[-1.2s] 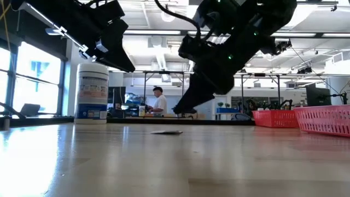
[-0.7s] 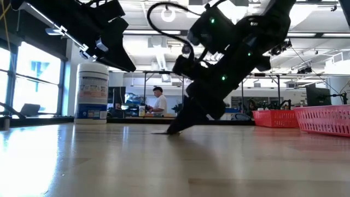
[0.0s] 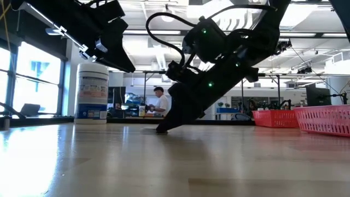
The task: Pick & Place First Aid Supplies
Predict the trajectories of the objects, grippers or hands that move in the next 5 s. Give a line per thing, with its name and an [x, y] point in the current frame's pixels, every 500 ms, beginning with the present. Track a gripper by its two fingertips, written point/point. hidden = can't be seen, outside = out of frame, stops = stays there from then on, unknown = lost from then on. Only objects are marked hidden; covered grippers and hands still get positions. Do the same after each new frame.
small flat first aid packet: [154, 131] [239, 103] [310, 82] [325, 92] [340, 102] hidden hidden hidden hidden hidden hidden
robot's left gripper: [129, 69]/[133, 69] [129, 70]/[133, 69] [129, 70]/[133, 69] [130, 70]/[133, 69] [130, 70]/[133, 69] [130, 70]/[133, 69] [130, 70]/[133, 69] [130, 64]/[133, 62] [143, 66]/[147, 63] [117, 55]/[119, 53] [100, 49]/[100, 45]
robot's right gripper: [171, 150]/[171, 150] [194, 104]/[194, 104] [329, 71]/[329, 71] outside [339, 101]/[339, 101] outside [343, 101]/[344, 101] [297, 82]/[296, 82] [246, 77]/[245, 78] [251, 41]/[251, 42] [274, 40]/[274, 40]

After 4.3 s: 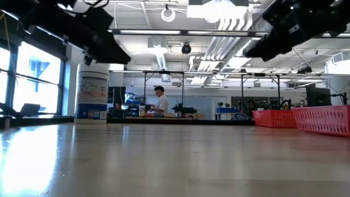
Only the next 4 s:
robot's left gripper: [128, 62]/[130, 59] [106, 47]/[107, 43] [95, 47]/[93, 43] [87, 52]/[87, 52] [90, 62]/[89, 61] stops
robot's right gripper: [245, 56]/[245, 56] [268, 39]/[268, 39] [271, 52]/[271, 52] [270, 56]/[270, 56] stops

